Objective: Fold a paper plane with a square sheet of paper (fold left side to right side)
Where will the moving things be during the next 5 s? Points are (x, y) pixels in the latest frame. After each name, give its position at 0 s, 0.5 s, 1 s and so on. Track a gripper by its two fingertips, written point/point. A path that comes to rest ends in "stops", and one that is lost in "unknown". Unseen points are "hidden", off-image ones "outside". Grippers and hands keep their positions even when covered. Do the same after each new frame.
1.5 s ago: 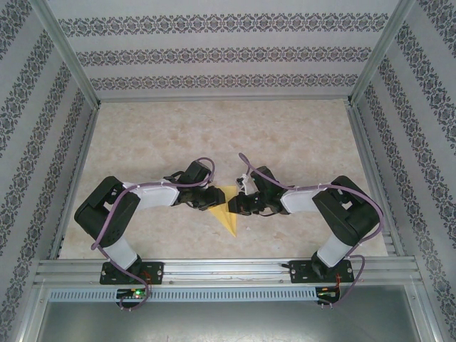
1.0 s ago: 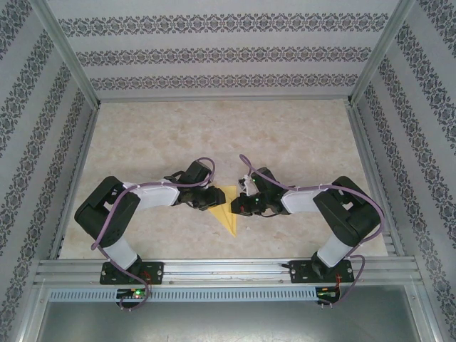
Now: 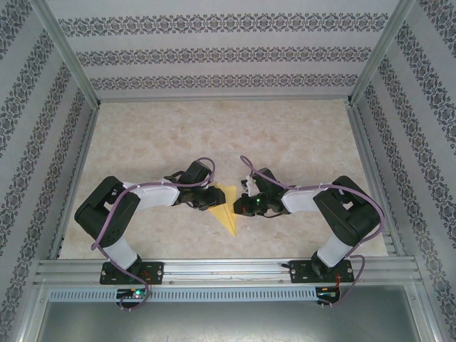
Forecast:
robot's left gripper: (216, 205)/(224, 203) (216, 204)/(224, 202) (226, 196)/(227, 196) (228, 201)/(229, 201) stops
robot's right gripper: (233, 211)/(233, 211) (233, 212)/(233, 212) (233, 212)/(233, 212) (233, 212)/(233, 212) (233, 212)/(233, 212) (231, 209)/(235, 210) (234, 208)/(234, 208) (227, 225)/(227, 225) (230, 227)/(230, 227) stops

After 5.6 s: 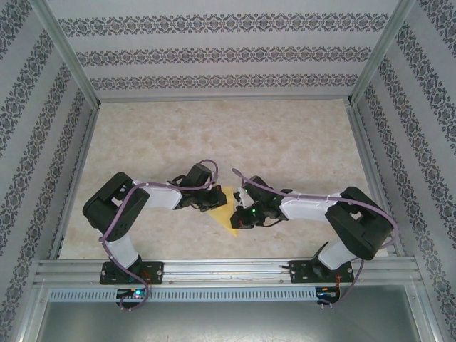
robot's right gripper: (231, 227)/(231, 227) (228, 228)/(228, 228) (231, 232)/(231, 232) (232, 234)/(232, 234) (238, 237)/(238, 237) (227, 221)/(227, 221) (230, 222)/(230, 222) stops

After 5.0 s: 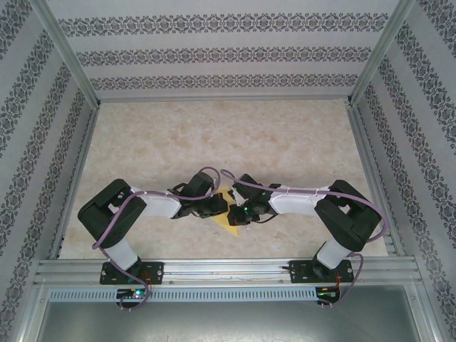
robot's left gripper: (227, 209)/(227, 209) (221, 202)/(221, 202) (215, 191)/(215, 191) (203, 176)/(203, 176) (223, 192)/(223, 192) (222, 199)/(222, 199) stops
robot's right gripper: (232, 224)/(232, 224) (232, 225)/(232, 225) (231, 223)/(231, 223) (231, 223)/(231, 223) (231, 223)/(231, 223) (230, 222)/(230, 222) (224, 217)/(224, 217) (222, 214)/(222, 214) (223, 215)/(223, 215) (226, 219)/(226, 219) (231, 226)/(231, 226)

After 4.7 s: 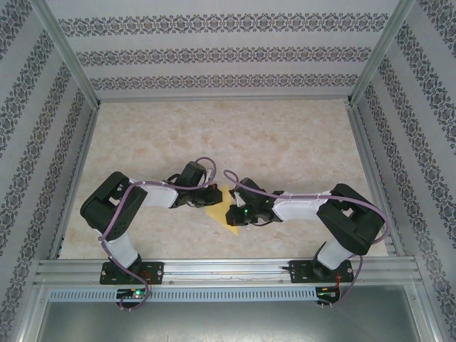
yellow folded paper: (221, 207) (221, 207) (221, 206) (221, 206) (222, 206) (225, 194) (233, 169) (238, 155) stops
robot's left gripper: (222, 200)/(222, 200) (222, 200)/(222, 200) (223, 199)/(223, 199) (217, 179)/(223, 178) (186, 178)/(195, 177) (184, 180)/(195, 178) (204, 158)/(210, 159) (226, 155)/(230, 157) (232, 158)/(234, 159) (233, 157)/(233, 157) (232, 156)/(232, 156)
robot's right gripper: (228, 222)/(228, 222) (234, 229)/(234, 229) (243, 237)/(243, 237) (243, 210)/(251, 210) (231, 208)/(236, 207) (230, 203)/(230, 203) (251, 167)/(251, 167) (246, 165)/(246, 165) (241, 168)/(241, 168) (242, 167)/(242, 166) (255, 167)/(258, 166)

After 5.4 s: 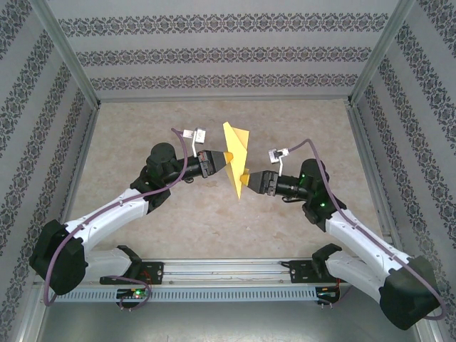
yellow folded paper: (237, 155) (238, 155) (241, 165) (244, 174) (244, 181) (244, 189) (244, 190) (244, 190) (244, 190) (244, 190) (241, 187)
robot's left gripper: (232, 156)/(232, 156) (233, 156)/(233, 156) (221, 157)/(226, 158) (161, 160)/(174, 159) (149, 166)/(163, 163) (175, 172)/(189, 170) (205, 184)/(216, 180) (223, 193)/(233, 189) (234, 191)/(242, 188) (239, 189)/(239, 189) (234, 180)/(234, 180)
robot's right gripper: (241, 178)/(246, 178) (238, 171)/(240, 170) (243, 171)/(243, 171) (250, 182)/(250, 182) (246, 196)/(249, 194) (242, 191)/(258, 185) (274, 184)/(296, 189) (278, 187)/(294, 199) (278, 186)/(294, 197) (278, 187)/(292, 198) (274, 182)/(287, 189)

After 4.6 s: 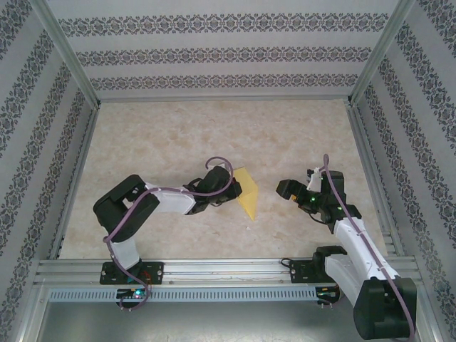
yellow folded paper: (244, 190) (240, 187) (240, 190) (240, 194) (240, 197) (239, 206) (241, 207) stops
robot's left gripper: (239, 188)/(239, 188) (233, 181)/(233, 181) (233, 191)/(233, 191) (234, 191)/(234, 191) (232, 193)/(232, 193) (215, 199)/(222, 200) (219, 207)/(228, 212) (244, 221)/(253, 229) (241, 219)/(250, 227) (239, 220)/(245, 225) (238, 221)/(241, 224)
robot's right gripper: (277, 187)/(292, 197) (273, 179)/(284, 186) (253, 187)/(260, 190) (245, 186)/(250, 186) (246, 182)/(249, 182) (247, 191)/(247, 191) (251, 193)/(251, 193) stops

